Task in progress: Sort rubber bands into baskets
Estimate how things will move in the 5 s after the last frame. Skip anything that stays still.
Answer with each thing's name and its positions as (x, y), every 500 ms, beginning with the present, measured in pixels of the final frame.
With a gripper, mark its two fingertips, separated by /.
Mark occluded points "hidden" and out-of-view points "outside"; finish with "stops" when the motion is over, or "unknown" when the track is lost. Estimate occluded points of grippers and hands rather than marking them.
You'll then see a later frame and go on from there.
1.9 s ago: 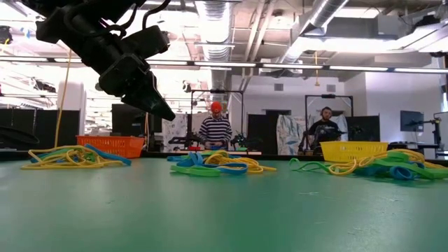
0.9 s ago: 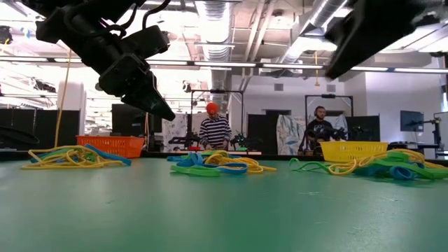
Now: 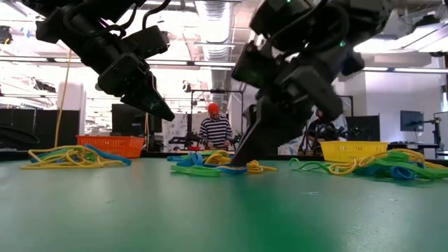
blue rubber band: (230, 169) (230, 169) (230, 169) (230, 169) (244, 158) (297, 111) hidden hidden hidden hidden hidden
robot's right gripper: (236, 165)/(233, 165) (227, 153)/(224, 154) (231, 169)/(229, 168) (231, 179)/(231, 179) (251, 152)/(251, 152) (334, 80)/(334, 80) outside outside outside outside outside

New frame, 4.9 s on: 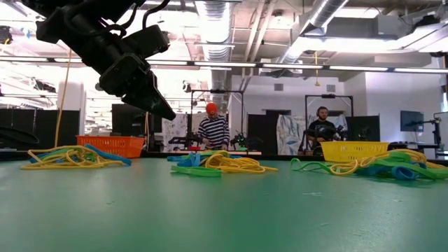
blue rubber band: (190, 161) (190, 161) (190, 161) (190, 161) (190, 161) (190, 161) (189, 161) (185, 162) (181, 164) (176, 164) (172, 162)
robot's left gripper: (174, 117)/(174, 118) (174, 117)/(174, 118) (167, 126)/(167, 127) (161, 133)/(161, 135) (163, 132)/(162, 133) stops
robot's right gripper: outside (429, 56)/(421, 62) (312, 49)/(307, 56) (235, 95)/(234, 100) (191, 145)/(192, 143) (196, 160)/(197, 156) (201, 165)/(200, 162) (199, 163)/(199, 161) (194, 159)/(195, 155) (181, 188)/(183, 182) (185, 170)/(185, 170)

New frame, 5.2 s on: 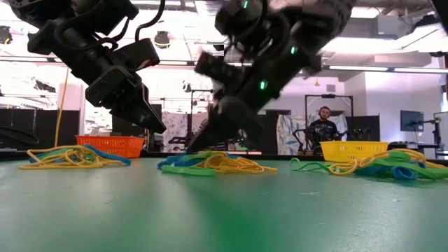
blue rubber band: (174, 160) (230, 118) (347, 88) hidden hidden hidden hidden hidden hidden hidden hidden
robot's left gripper: (164, 131)/(164, 132) (164, 131)/(163, 132) (164, 131)/(163, 132) (164, 131)/(164, 132) (165, 130)/(164, 131) (170, 125)/(170, 125) (176, 117)/(176, 118) stops
robot's right gripper: (191, 152)/(191, 152) (239, 100)/(239, 100) (361, 62)/(360, 62) outside outside outside outside outside outside outside outside

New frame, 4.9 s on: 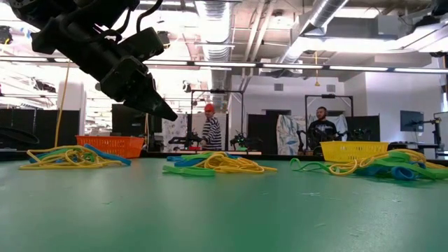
robot's left gripper: (176, 118)/(176, 119) (176, 118)/(176, 119) (175, 119)/(176, 119) (175, 119)/(176, 119) (175, 119)/(176, 119) (176, 119)/(176, 119) (175, 119)/(176, 119) (175, 119)/(176, 119) (175, 119)/(176, 119) (184, 111)/(183, 112) (193, 127)/(192, 125)
robot's right gripper: outside outside outside outside outside outside/(438, 94) (343, 113)/(339, 113) (302, 119)/(302, 120) (292, 118)/(294, 117) (290, 113)/(291, 113) (284, 106)/(285, 107)

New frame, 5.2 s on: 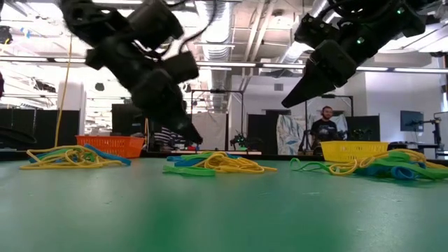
green rubber band: (200, 157) (200, 157) (197, 154) (188, 145) (182, 148) (179, 158) (178, 160) (176, 162) (168, 165) stops
blue rubber band: (185, 161) (185, 161) (188, 157) (184, 145) (182, 149) (180, 155) (179, 155) (178, 156) (175, 158) (171, 158) (164, 161)
tangle of yellow rubber bands: (234, 164) (234, 164) (230, 162) (217, 159) (214, 160) stops
robot's left gripper: (203, 144)/(203, 143) (193, 158)/(193, 159) (199, 168)/(199, 168) (188, 129)/(188, 129) (185, 139)/(185, 140) (183, 145)/(183, 146) (161, 152)/(161, 154) (168, 154)/(167, 155) (165, 155)/(163, 155) (159, 168)/(157, 169) (165, 147)/(162, 148)

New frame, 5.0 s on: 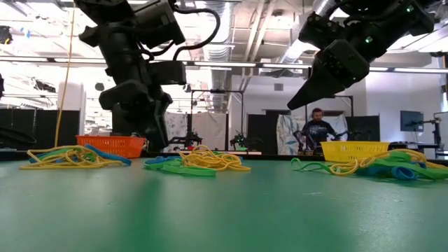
green rubber band: (165, 165) (165, 165) (167, 165) (180, 125) (195, 74) (182, 78) (155, 104) (135, 117) (120, 128) hidden hidden
blue rubber band: (164, 161) (164, 161) (165, 161) (175, 159) (187, 157) (187, 158) (181, 158) stops
robot's left gripper: (165, 147)/(162, 148) (157, 150)/(145, 150) (163, 166)/(156, 168) (162, 177)/(161, 178) (206, 79)/(206, 79) (189, 76)/(189, 76) (162, 107)/(162, 107) (136, 113)/(136, 113) (124, 126)/(124, 126) (127, 132)/(132, 132) (151, 121)/(153, 120)

